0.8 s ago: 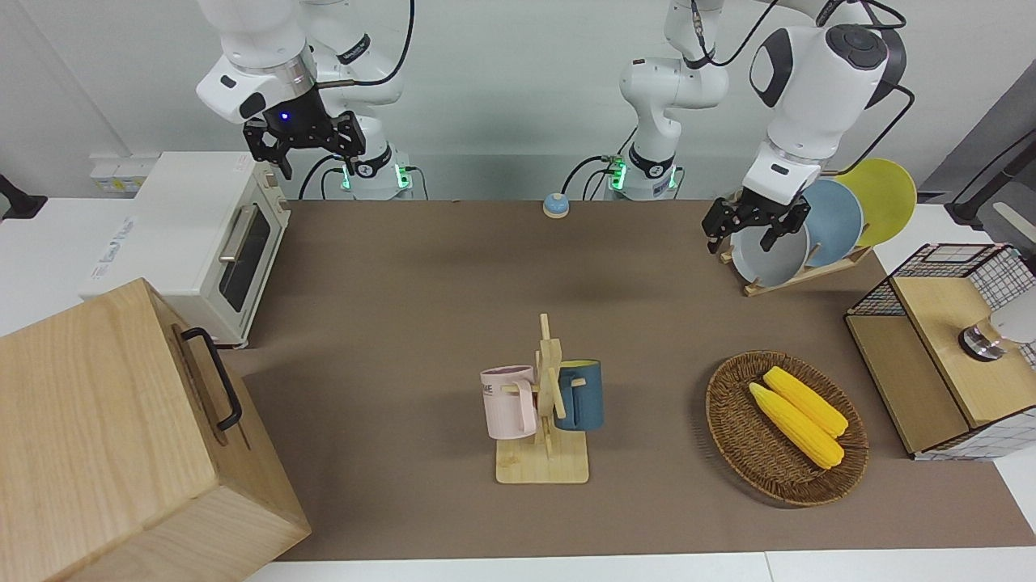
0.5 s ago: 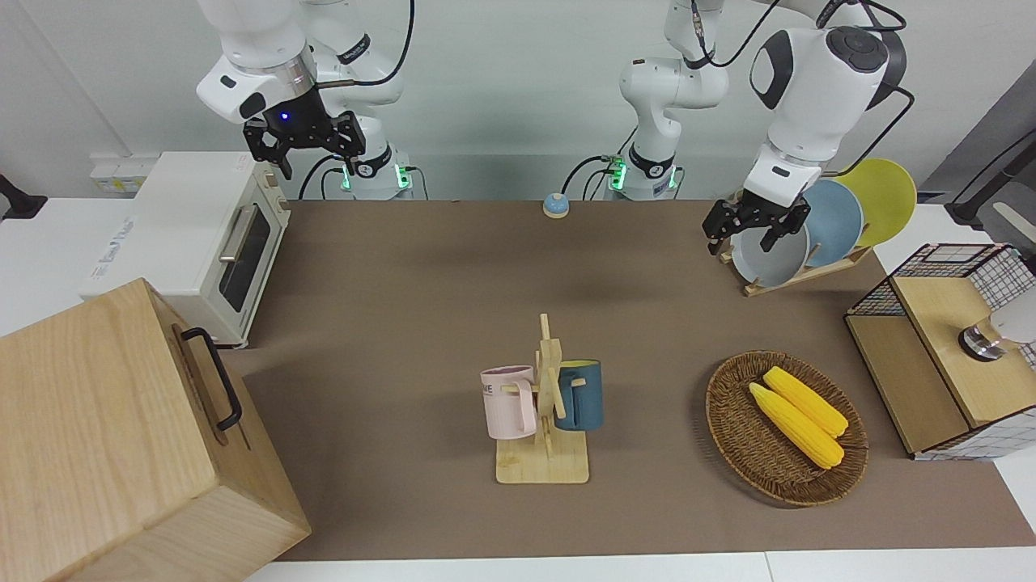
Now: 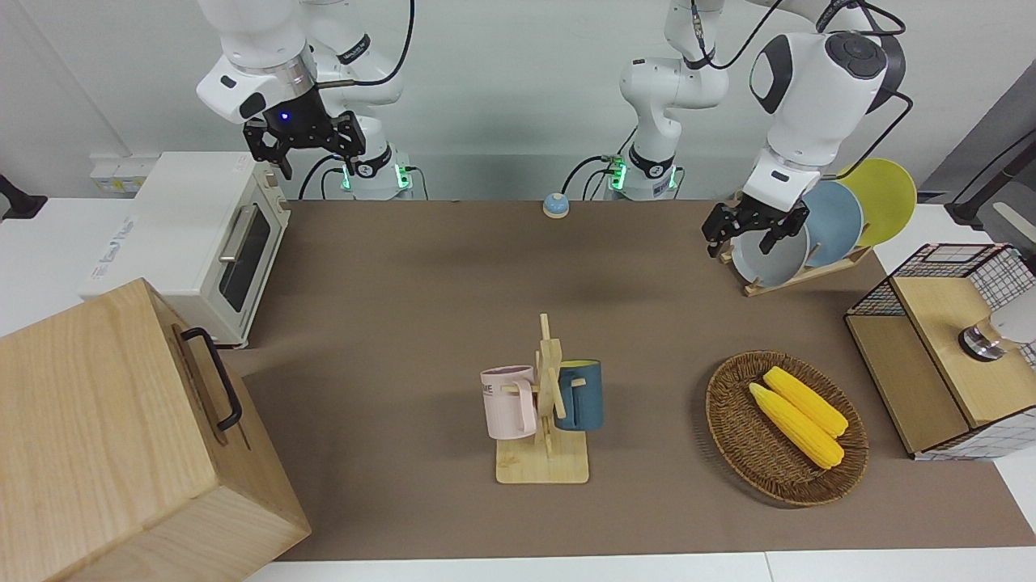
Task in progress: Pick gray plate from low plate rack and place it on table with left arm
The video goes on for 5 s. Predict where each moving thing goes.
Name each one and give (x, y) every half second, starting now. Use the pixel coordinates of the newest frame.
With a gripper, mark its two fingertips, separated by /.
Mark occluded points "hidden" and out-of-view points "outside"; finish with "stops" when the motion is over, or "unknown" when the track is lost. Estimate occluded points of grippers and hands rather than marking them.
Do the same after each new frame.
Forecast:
gray plate: (769, 244) (769, 244) (769, 244) (769, 244) (769, 244) (770, 243) (773, 240) (759, 239) (688, 253) (648, 268) (636, 281)
right gripper: (712, 257)/(762, 254) (723, 258)/(775, 252) (734, 260)/(788, 251) (755, 253)/(796, 245) (772, 247)/(796, 243) (779, 246)/(792, 245) (779, 240)/(785, 240) (761, 230)/(766, 234) (704, 234)/(707, 240) (671, 249)/(674, 255) (660, 259)/(664, 265)

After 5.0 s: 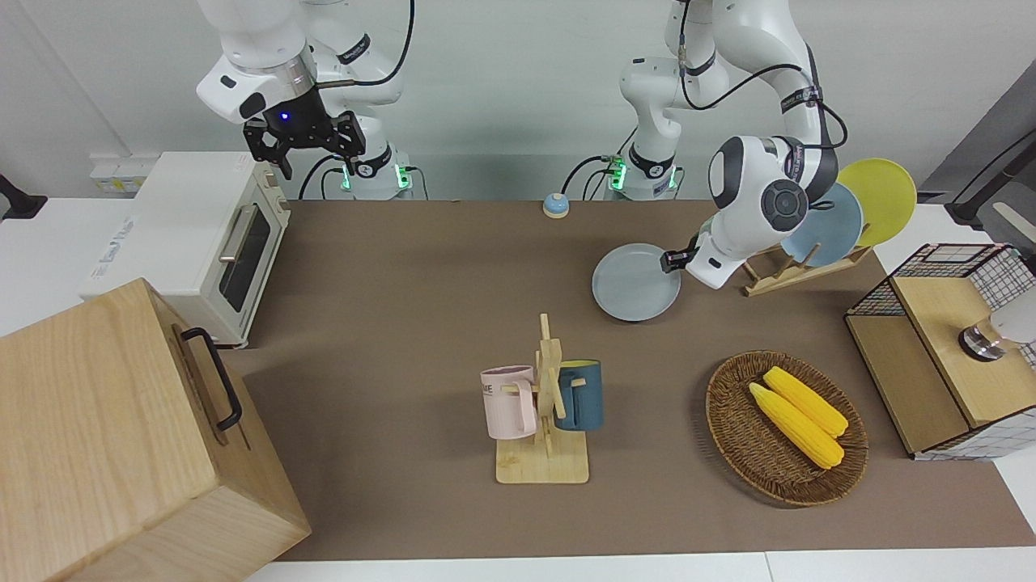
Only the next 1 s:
right gripper: (660, 259)/(664, 265) (667, 263)/(673, 274) (702, 270)/(740, 269)

